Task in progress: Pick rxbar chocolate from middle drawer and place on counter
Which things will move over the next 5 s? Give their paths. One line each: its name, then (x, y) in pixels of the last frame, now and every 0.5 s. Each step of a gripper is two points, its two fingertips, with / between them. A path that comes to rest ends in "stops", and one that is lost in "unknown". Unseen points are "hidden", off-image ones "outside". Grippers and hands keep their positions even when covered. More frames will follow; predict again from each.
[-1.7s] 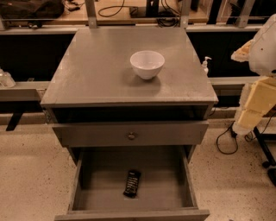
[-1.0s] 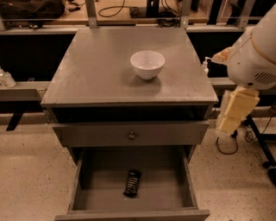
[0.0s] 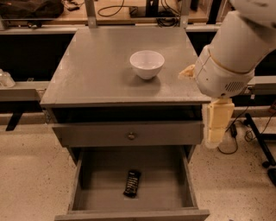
robot gripper with yellow fingers: (179, 76)/(211, 145) (170, 91)/(210, 153) (161, 106)/(208, 161) (153, 119)/(206, 168) (148, 128)/(201, 172) (143, 139)/(196, 176) (137, 148)/(190, 180) (129, 156)/(182, 182) (115, 164)/(164, 183) (106, 169)/(153, 183) (110, 172)/(156, 184)

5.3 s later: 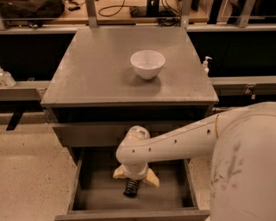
robot gripper with yellow fingers: (114, 177)/(158, 186) (115, 178)/(157, 187) (115, 179)/(156, 189) (116, 180)/(155, 189) (118, 183)/(152, 190) (121, 186)/(145, 191) (125, 188)/(135, 190) (124, 190)/(134, 193) (124, 189)/(134, 191) (125, 185)/(135, 187) (121, 182)/(141, 188)

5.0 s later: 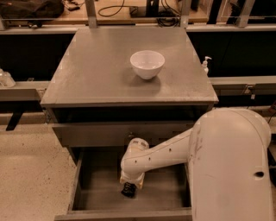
black rxbar chocolate bar: (131, 183) (131, 183) (131, 183) (131, 183) (131, 183) (132, 184) (133, 184) (135, 185) (136, 183) (137, 180) (138, 177)
robot gripper with yellow fingers: (121, 182)/(141, 188) (114, 180)/(149, 190) (113, 179)/(153, 192) (113, 180)/(153, 193) (115, 182)/(150, 193) (119, 184)/(145, 193) (124, 186)/(139, 192) (125, 186)/(141, 192) (126, 185)/(141, 190) (127, 182)/(141, 187) (128, 179)/(141, 184)

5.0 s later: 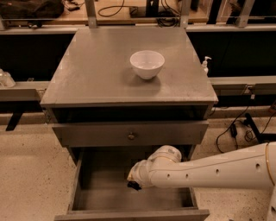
black rxbar chocolate bar: (138, 177) (139, 172) (141, 171) (139, 172) (129, 167) (120, 158) (123, 146) (120, 145) (111, 136) (99, 123) (88, 110)
robot gripper with yellow fingers: (128, 179)/(141, 184) (129, 174)/(142, 180) (131, 173)/(144, 179) (129, 174)/(142, 179) (119, 168)/(131, 176) (113, 158)/(123, 169) (119, 145)/(129, 157) (116, 145)/(126, 156) (106, 137)/(118, 146) (94, 123)/(107, 132) (82, 110)/(97, 117)

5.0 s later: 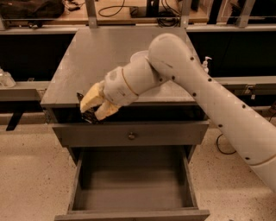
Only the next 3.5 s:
black rxbar chocolate bar: (88, 110) (86, 88) (87, 77) (87, 73) (84, 73) (82, 87) (82, 92) (82, 92)
robot gripper with yellow fingers: (82, 110)/(97, 117) (79, 89)/(96, 96) (79, 79)/(97, 84) (79, 75)/(97, 80) (75, 75)/(94, 80) (60, 69)/(105, 83) (52, 65)/(115, 83) (56, 56)/(120, 78)

